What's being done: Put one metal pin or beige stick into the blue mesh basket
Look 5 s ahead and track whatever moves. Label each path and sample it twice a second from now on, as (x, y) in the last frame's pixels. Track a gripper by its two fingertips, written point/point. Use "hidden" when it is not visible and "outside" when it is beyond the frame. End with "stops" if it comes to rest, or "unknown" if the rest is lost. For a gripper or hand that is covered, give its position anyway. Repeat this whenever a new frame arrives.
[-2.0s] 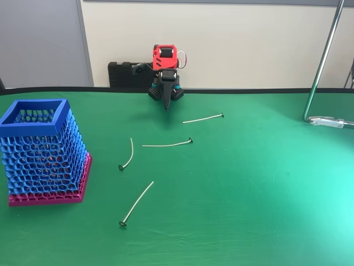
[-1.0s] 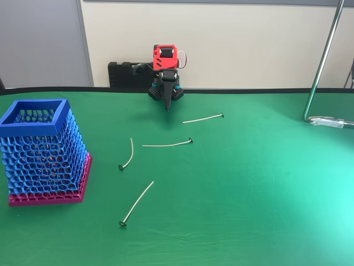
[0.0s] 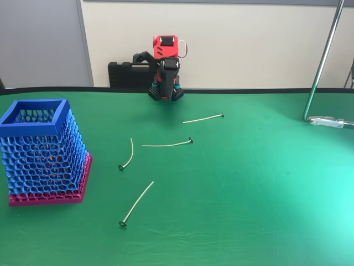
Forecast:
gripper: (170, 103)/(170, 103) (177, 109)/(177, 109) (182, 118)/(182, 118) (188, 125)/(188, 125) (190, 131)/(186, 132) (195, 135)/(192, 137) (194, 137)/(191, 138) (192, 138)/(189, 140) stops

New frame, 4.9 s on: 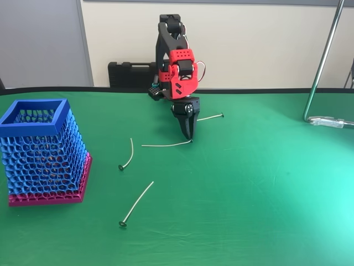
beige stick with metal base: (168, 145) (169, 146) (170, 144) (165, 131) (161, 117) (138, 62) (101, 33) (64, 36) (30, 52) (14, 59) (10, 57)
gripper: (191, 140)/(189, 141) (191, 141)/(191, 141) (190, 136)/(190, 136) (191, 134)/(191, 134) (186, 116)/(186, 116) (159, 74)/(159, 74) (118, 53)/(118, 53) (79, 72)/(79, 72) (42, 74)/(42, 74) (29, 82)/(29, 82) (24, 83)/(24, 82)

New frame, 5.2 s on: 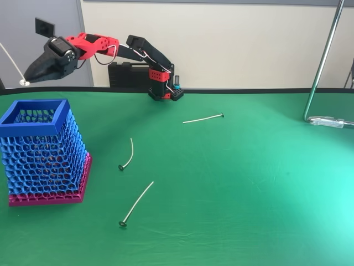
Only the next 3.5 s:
beige stick with metal base: (9, 57) (24, 116) (49, 160) stops
gripper: (22, 82)/(22, 81) (21, 82)/(18, 64) (43, 74)/(43, 74) (92, 58)/(92, 58) (142, 55)/(142, 55) (167, 59)/(167, 59) (169, 76)/(169, 76) (166, 98)/(166, 98)

